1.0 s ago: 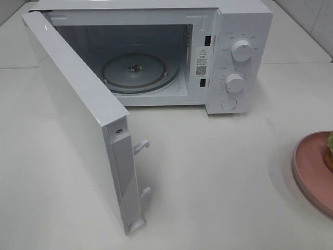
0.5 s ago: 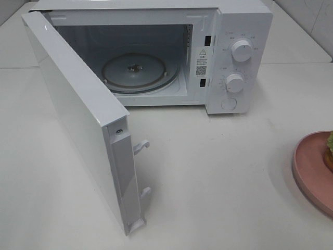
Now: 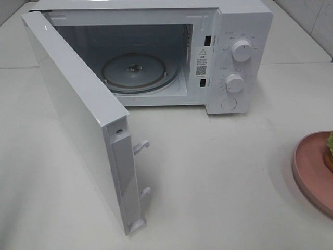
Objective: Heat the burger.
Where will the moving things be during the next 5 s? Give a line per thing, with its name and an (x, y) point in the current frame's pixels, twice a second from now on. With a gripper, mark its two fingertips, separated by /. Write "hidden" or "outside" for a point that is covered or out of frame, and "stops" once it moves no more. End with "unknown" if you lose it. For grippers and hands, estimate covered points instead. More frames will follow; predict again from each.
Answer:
white microwave door: (83, 118) (83, 118) (83, 118) (86, 116) (102, 107) (127, 68) (127, 67) (127, 65) stops
black robot gripper: outside outside outside (30, 111)/(23, 80) (72, 115)/(66, 85) (125, 92)/(114, 65) (164, 78)/(150, 55) (203, 75)/(188, 51) (207, 71)/(190, 51) (207, 76)/(185, 71) (180, 124)/(142, 118)

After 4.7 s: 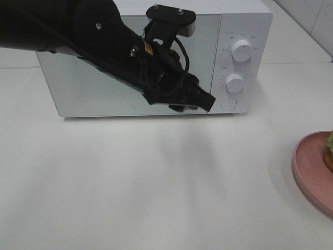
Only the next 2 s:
black robot gripper: (212, 105)/(181, 109) (152, 140)/(108, 125) (74, 112)/(19, 101) outside outside

